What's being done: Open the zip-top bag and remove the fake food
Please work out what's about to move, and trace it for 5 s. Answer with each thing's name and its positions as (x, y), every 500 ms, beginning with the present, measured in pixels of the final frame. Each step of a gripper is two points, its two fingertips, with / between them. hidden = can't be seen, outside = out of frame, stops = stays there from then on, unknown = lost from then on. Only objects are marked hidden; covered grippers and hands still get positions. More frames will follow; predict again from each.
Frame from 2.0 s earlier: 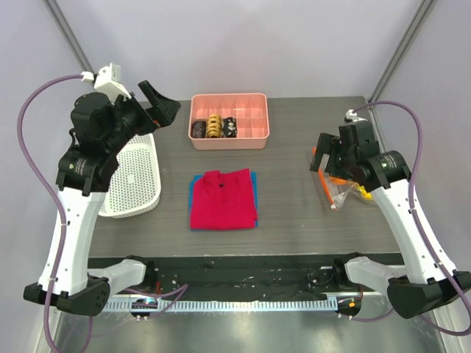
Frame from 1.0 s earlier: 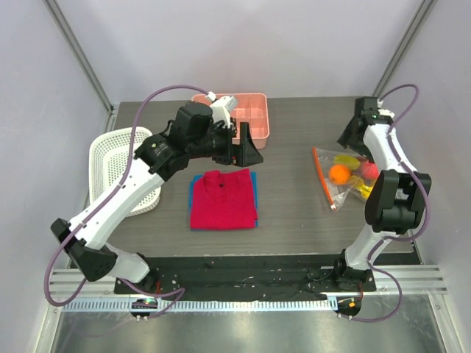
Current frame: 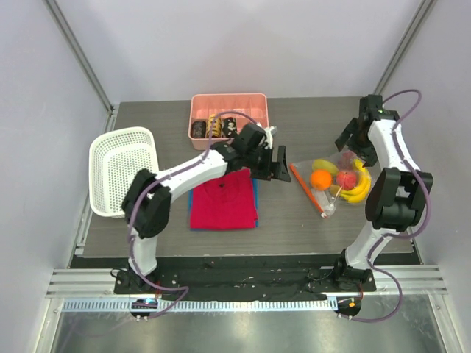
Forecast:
clear zip-top bag with orange seal: (333, 182) (337, 184) (331, 182) (314, 175) (309, 173) (308, 175) (305, 176) (299, 175) (300, 180) (300, 186) (298, 189)
fake orange: (321, 179) (321, 179) (318, 178) (306, 173) (304, 172) (306, 170) (307, 168) (298, 171) (297, 174) (300, 179) (297, 180)
fake yellow bananas: (356, 185) (357, 188) (350, 190) (329, 188) (324, 183) (319, 189) (315, 193) (311, 196) (308, 199) (307, 203) (305, 205)
fake red apple: (347, 179) (347, 179) (347, 179) hidden hidden hidden (302, 182) (296, 185) (296, 190) (295, 195) (293, 197)
fake yellow-green starfruit: (325, 167) (324, 167) (320, 164) (305, 155) (299, 155) (297, 155) (292, 156) (288, 157) hidden hidden hidden
robot's left gripper: (272, 180)/(291, 180) (288, 182)/(300, 175) (296, 176)/(296, 176) (290, 144)/(290, 144) (283, 150)/(284, 150) (292, 143)/(292, 143) (291, 144)/(291, 144) (266, 148)/(277, 158) (286, 167)/(287, 185) (296, 168)/(296, 186) (295, 160)/(297, 180)
robot's right gripper: (341, 152)/(363, 166) (334, 160)/(360, 175) (327, 176)/(355, 187) (300, 188)/(325, 189) (302, 190)/(324, 195) (296, 185)/(319, 189) (321, 180)/(321, 180) (306, 179)/(306, 179) (300, 182)/(301, 182) stops

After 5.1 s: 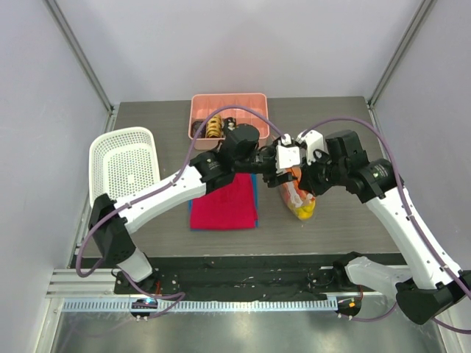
clear zip-top bag with orange seal: (298, 190) (298, 191) (297, 191) (293, 180) (287, 181) (284, 183) (284, 184) (284, 185) (285, 185) (285, 185) (292, 187)
fake orange: (297, 180) (297, 182) (296, 183) (292, 176) (287, 179) (285, 182) (283, 180) (283, 178) (283, 178) (284, 178) (291, 180)
fake yellow bananas: (305, 205) (307, 206) (309, 205) (311, 193) (310, 193) (309, 194) (308, 195) (306, 197) (306, 198) (307, 198) (315, 199)
fake yellow-green starfruit: hidden hidden hidden (272, 172) (267, 178) (265, 181) (264, 181) (263, 180) (263, 180) (264, 180) (272, 183)
robot's left gripper: (296, 159)/(298, 180) (298, 177)/(297, 194) (297, 172)/(297, 172) (296, 164)/(296, 164) (297, 169)/(297, 169) (296, 169)/(297, 169) (311, 153)/(311, 161) (317, 164)/(315, 171) (315, 162)/(315, 170) (317, 164)/(317, 170) (318, 169)/(318, 170)
robot's right gripper: (300, 186)/(300, 186) (302, 189)/(302, 189) (303, 186)/(326, 183) (304, 183)/(319, 183) (312, 176)/(328, 177) (312, 175)/(312, 175) (307, 176)/(307, 176) (308, 178)/(308, 178) stops

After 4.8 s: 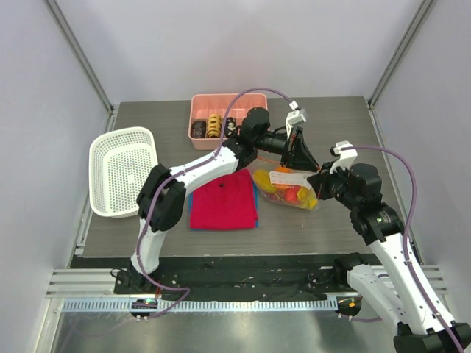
clear zip-top bag with orange seal: (286, 185) (300, 188) (308, 188) (308, 188) (308, 188) (313, 191) (315, 193) (312, 195) (306, 199) (302, 201) (305, 194)
fake orange: (285, 178) (299, 183) (306, 185) (306, 186) (306, 187) (310, 189) (311, 191) (309, 192) (306, 194) (305, 195) (310, 191)
fake yellow bananas: (308, 198) (324, 201) (333, 201) (334, 202) (335, 204) (338, 206) (340, 208) (335, 211) (324, 214) (316, 216) (317, 216)
fake red apple: (291, 196) (308, 198) (316, 199) (317, 200) (318, 202) (321, 204) (322, 205) (317, 207) (306, 209) (299, 210) (301, 210)
fake yellow-green starfruit: (264, 180) (280, 185) (287, 189) (287, 191) (288, 192) (292, 194) (293, 195) (291, 193) (288, 191) (287, 188) (293, 183)
robot's left gripper: (318, 168)/(318, 170) (318, 171)/(318, 172) (302, 169)/(302, 169) (264, 165)/(264, 165) (246, 147)/(262, 149) (288, 184)/(299, 168) (297, 183)/(302, 173) (309, 171)/(309, 171) (293, 187)/(293, 187) stops
robot's right gripper: (310, 178)/(310, 178) (322, 177)/(322, 177) (333, 179)/(333, 179) (339, 180)/(339, 180) (338, 182)/(338, 182) (338, 184)/(338, 184) (339, 184)/(339, 184) (333, 185)/(337, 186) (315, 183)/(332, 188) (297, 184)/(312, 186) (309, 180)/(309, 180)

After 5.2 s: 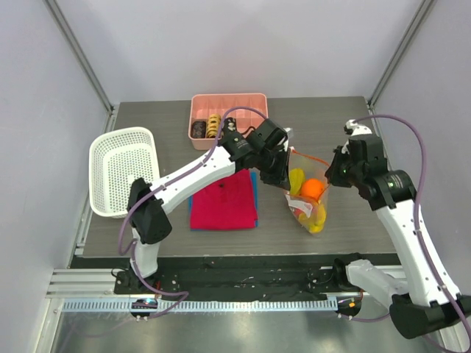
clear zip-top bag with orange seal: (307, 190) (314, 191) (310, 194) (304, 194) (300, 198) (302, 199) (306, 200) (311, 199) (312, 198) (309, 201) (307, 202)
fake orange: (312, 190) (323, 190) (318, 190) (314, 190) (311, 194) (311, 199) (317, 199) (323, 198) (323, 198) (318, 201) (317, 205)
fake yellow bananas: (316, 216) (324, 215) (322, 215) (318, 215) (312, 214) (314, 214) (321, 213) (328, 210) (326, 211) (321, 215) (320, 217)
fake yellow-green starfruit: (296, 180) (308, 180) (303, 182) (302, 182) (305, 179) (301, 179) (305, 179) (310, 179) (311, 179) hidden hidden
robot's left gripper: (290, 189)/(290, 189) (285, 185)/(286, 185) (309, 167)/(312, 166) (304, 176)/(312, 175) (294, 189)/(309, 190) (299, 197)/(315, 199) (303, 203)/(316, 205) (305, 199)/(305, 199) (305, 196)/(317, 199) (308, 191)/(321, 191) (300, 203)/(316, 206)
robot's right gripper: (328, 174)/(328, 174) (343, 172)/(343, 172) (326, 173)/(326, 173) (319, 171)/(319, 171) (309, 173)/(309, 173) (305, 176)/(305, 176) (305, 180)/(305, 180) (314, 183)/(314, 183) (310, 185)/(310, 185) (303, 180)/(303, 180) (301, 184)/(301, 184)

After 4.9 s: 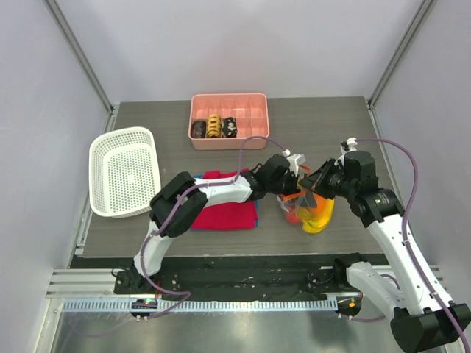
fake orange: (317, 204) (318, 206) (320, 206) (297, 188) (279, 163) (210, 158) (148, 184) (144, 194) (142, 196) hidden (140, 197)
fake red apple: (294, 215) (294, 215) (297, 215) (290, 211) (296, 207) (298, 205) (299, 205) stops
robot's left gripper: (300, 202)/(316, 206) (307, 202)/(323, 203) (311, 201)/(322, 202) (296, 188)/(310, 193) (291, 163)/(304, 161) (156, 142)/(171, 133) (132, 189)/(145, 177) (133, 200)/(152, 184) (217, 157)/(227, 153) (301, 177)/(302, 177) (302, 188)/(310, 189)
robot's right gripper: (301, 183)/(301, 183) (301, 183)/(301, 183) (303, 186)/(304, 186) (322, 186)/(322, 186) (323, 186)/(323, 186) (318, 181)/(318, 181) stops

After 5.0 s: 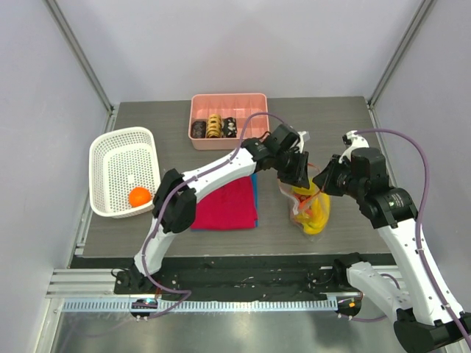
clear zip-top bag with orange seal: (307, 199) (307, 204) (307, 206) (310, 206) (313, 207) (314, 211) (314, 215) (316, 213) (304, 206) (295, 201) (296, 204)
fake yellow bananas: (318, 215) (316, 217) (316, 217) (317, 217) (320, 220) (323, 223) (326, 225) (330, 224) (316, 216) (307, 212) (310, 213)
fake red apple: (302, 206) (303, 211) (304, 213) (306, 213) (308, 215) (310, 221) (313, 226) (318, 224) (304, 217) (294, 211) (296, 212)
robot's left gripper: (303, 188)/(310, 188) (294, 193)/(303, 198) (295, 183)/(306, 191) (305, 182)/(310, 187) (307, 185)/(319, 196) (297, 205)/(308, 213) (301, 218)/(312, 223) (307, 219)/(316, 221) (290, 191)/(302, 191) (281, 205)/(296, 208) (285, 210)/(300, 213)
robot's right gripper: (315, 180)/(315, 180) (310, 179)/(310, 179) (310, 179)/(310, 179) (309, 180)/(309, 180) (309, 182)/(309, 182) (308, 184)/(308, 184) (308, 185)/(308, 185) (304, 179)/(304, 179) (297, 161)/(297, 161) (299, 176)/(299, 176) (299, 179)/(299, 179)

